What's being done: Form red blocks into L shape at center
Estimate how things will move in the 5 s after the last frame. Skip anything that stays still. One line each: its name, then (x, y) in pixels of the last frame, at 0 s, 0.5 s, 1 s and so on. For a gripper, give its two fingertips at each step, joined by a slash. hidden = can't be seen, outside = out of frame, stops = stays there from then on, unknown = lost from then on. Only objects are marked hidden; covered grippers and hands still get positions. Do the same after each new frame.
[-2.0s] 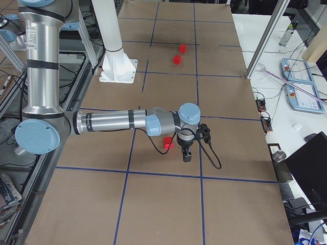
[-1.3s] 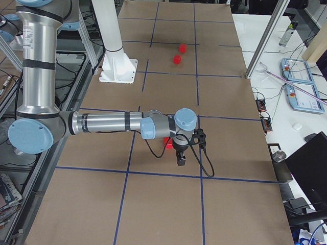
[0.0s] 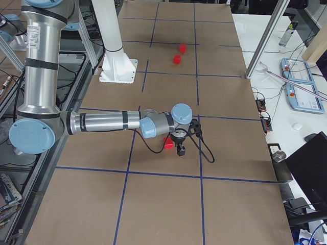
red cube: (168, 143) (168, 143) (168, 143) (169, 141) (170, 134) (172, 128) (170, 99) (168, 79) (168, 69) stops
robot's right gripper: (174, 138)/(179, 153) (172, 131)/(176, 145) (168, 131)/(172, 145) (168, 136)/(171, 149) (168, 138)/(171, 148) (172, 119)/(174, 126) (169, 86)/(170, 92) (169, 69)/(169, 75) (170, 65)/(169, 70) (170, 64)/(169, 68) (168, 67)/(167, 72)

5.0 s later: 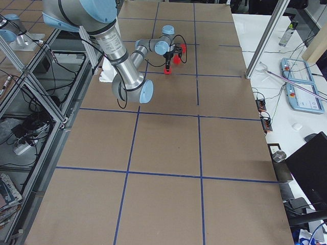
robot's left gripper: outside outside outside outside/(179, 0) (182, 18)/(178, 20) (179, 37)/(176, 40) (177, 50)/(173, 55) (177, 53)/(174, 59) (177, 56)/(175, 60) (179, 59)/(177, 62) (178, 63)/(177, 67)
robot's right gripper: (168, 67)/(167, 72) (168, 68)/(167, 72) (168, 65)/(168, 73) (172, 62)/(170, 71) (175, 70)/(174, 80) (175, 77)/(174, 87) (174, 79)/(174, 89) stops

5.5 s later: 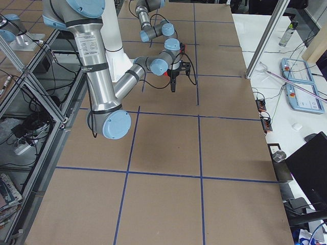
robot's left gripper: (174, 66)/(173, 70) (172, 67)/(172, 71) (172, 68)/(171, 72) (172, 68)/(171, 72) (172, 66)/(171, 72) (178, 60)/(177, 66) (186, 47)/(185, 53) (186, 41)/(184, 47) (186, 39)/(184, 45) (183, 41)/(181, 47) (183, 43)/(182, 49)

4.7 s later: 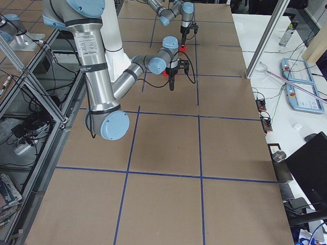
robot's left gripper: (182, 42)/(181, 48) (183, 44)/(182, 50) (184, 46)/(183, 50) (185, 48)/(188, 52) (178, 56)/(183, 58) (171, 61)/(177, 62) (170, 62)/(176, 63) (170, 64)/(177, 64) (170, 65)/(176, 65) stops

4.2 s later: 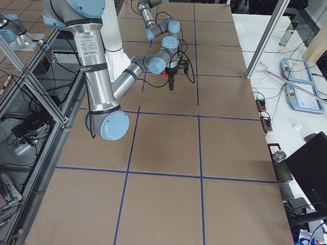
robot's left gripper: (170, 65)/(176, 65) (169, 66)/(176, 66) (169, 66)/(175, 66) (168, 66)/(175, 66) (166, 65)/(177, 66) (167, 62)/(178, 63) (171, 49)/(181, 50) (173, 34)/(182, 37) (178, 16)/(181, 21) (181, 0)/(181, 5) outside
robot's right gripper: (172, 79)/(172, 90) (172, 79)/(172, 90) (171, 81)/(171, 91) (171, 81)/(171, 91) (171, 81)/(171, 91) (171, 80)/(171, 91) (177, 85)/(177, 96) (184, 105)/(185, 118) (189, 128)/(191, 143) (189, 133)/(191, 149) (188, 134)/(190, 150)

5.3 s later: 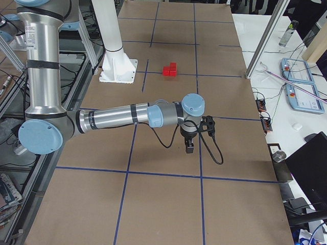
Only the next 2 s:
robot's right gripper: (186, 134)/(188, 150) (185, 133)/(187, 150) (183, 136)/(185, 152) (179, 140)/(179, 157) (177, 141)/(177, 158)

